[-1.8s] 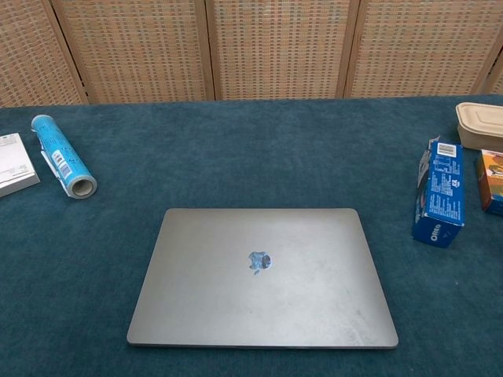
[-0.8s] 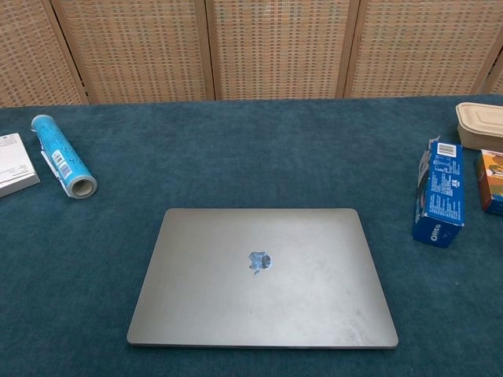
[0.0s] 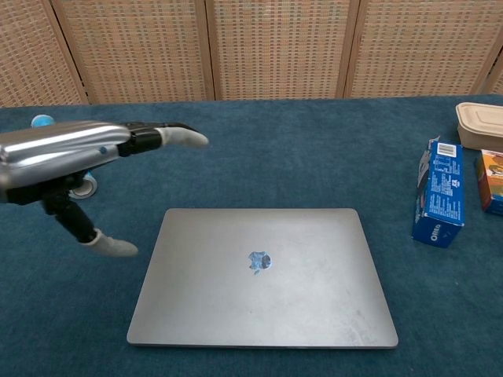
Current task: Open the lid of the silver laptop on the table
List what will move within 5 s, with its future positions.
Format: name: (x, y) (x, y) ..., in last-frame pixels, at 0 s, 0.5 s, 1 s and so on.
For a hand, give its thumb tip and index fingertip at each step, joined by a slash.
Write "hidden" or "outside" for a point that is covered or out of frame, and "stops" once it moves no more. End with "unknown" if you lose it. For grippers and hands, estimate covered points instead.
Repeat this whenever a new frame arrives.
silver laptop: (262, 279) (262, 279) (262, 279) (262, 279) (262, 278) (265, 274) (270, 263) (269, 239) (266, 225) (264, 223) (263, 221)
left robot hand: (136, 251)/(207, 142) (222, 303)/(301, 200) (255, 341)/(334, 245) (267, 356)/(343, 262) (271, 355)/(343, 265) (282, 343)/(348, 264) (294, 314)/(356, 247) (291, 247)/(349, 178) (284, 200)/(335, 129) (280, 187)/(329, 115) (278, 182)/(328, 109)
right robot hand: outside outside outside outside outside outside outside outside outside (501, 271)/(461, 187) (455, 301)/(398, 224)

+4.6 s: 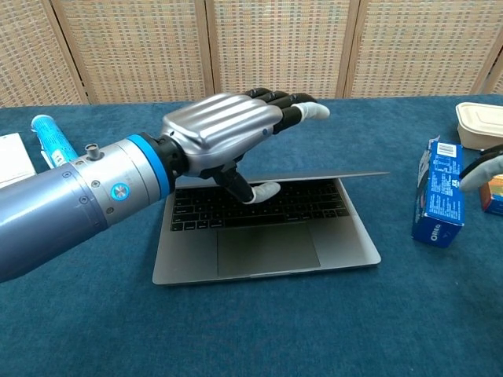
silver laptop: (263, 223) (263, 221) (263, 219) (263, 218) (262, 218) (259, 213) (258, 205) (257, 192) (255, 172) (254, 166) (254, 165)
left robot hand: (279, 186)/(329, 113) (278, 181)/(328, 108) (279, 177)/(327, 103) (277, 174)/(325, 100) (268, 174)/(313, 103) (256, 167)/(297, 99) (251, 154)/(286, 87) (239, 132)/(268, 67) (211, 102)/(236, 41) (177, 90)/(200, 34) (168, 90)/(190, 32)
right robot hand: (501, 271)/(461, 187) (442, 308)/(382, 233) (411, 317)/(355, 248) (384, 325)/(332, 259) (377, 325)/(330, 260) (376, 331)/(331, 265) (377, 338)/(330, 272) (377, 342)/(330, 276) (375, 342)/(329, 276) (375, 342)/(328, 276) (376, 328)/(330, 261)

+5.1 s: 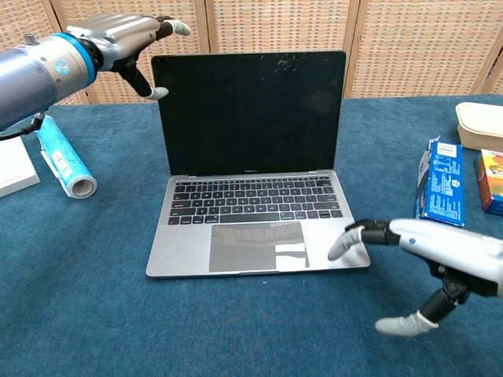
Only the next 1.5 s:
left robot hand: (167, 91)/(189, 31) (87, 97)/(116, 20) outside outside
right robot hand: (376, 325)/(330, 258) (425, 223)/(381, 152) outside outside

